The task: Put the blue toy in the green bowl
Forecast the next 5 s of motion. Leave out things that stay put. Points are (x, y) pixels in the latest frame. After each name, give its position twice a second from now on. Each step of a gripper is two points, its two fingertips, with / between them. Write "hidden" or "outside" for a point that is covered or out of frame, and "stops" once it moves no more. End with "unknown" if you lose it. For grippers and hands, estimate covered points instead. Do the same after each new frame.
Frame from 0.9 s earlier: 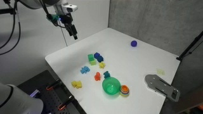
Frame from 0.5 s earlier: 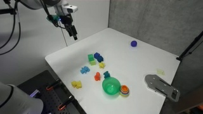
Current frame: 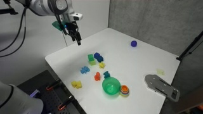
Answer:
light blue toy: (85, 70) (85, 70) (85, 70) (85, 70) (85, 70) (86, 70) (88, 69) (94, 68) (101, 71) (108, 76) (113, 78)
gripper: (79, 45)/(75, 41) (83, 56)/(78, 52) (86, 64)/(81, 59) (87, 70)/(82, 65) (88, 71)/(83, 67) (87, 72)/(83, 68) (89, 69)/(86, 67) (95, 68)/(93, 66) (102, 74)/(100, 71) (111, 82)/(109, 78) (113, 81)/(111, 77)

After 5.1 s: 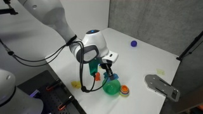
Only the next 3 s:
light blue toy: (113, 78) (113, 79) (103, 82) (107, 84) (109, 86) stops
green bowl: (111, 86) (111, 86) (106, 84) (110, 83) (113, 83) stops
gripper: (112, 80)/(111, 76) (113, 82)/(112, 77) (113, 78)/(109, 70) (105, 67)/(100, 60) (90, 56)/(87, 50) (80, 54)/(77, 48) (81, 54)/(73, 49)

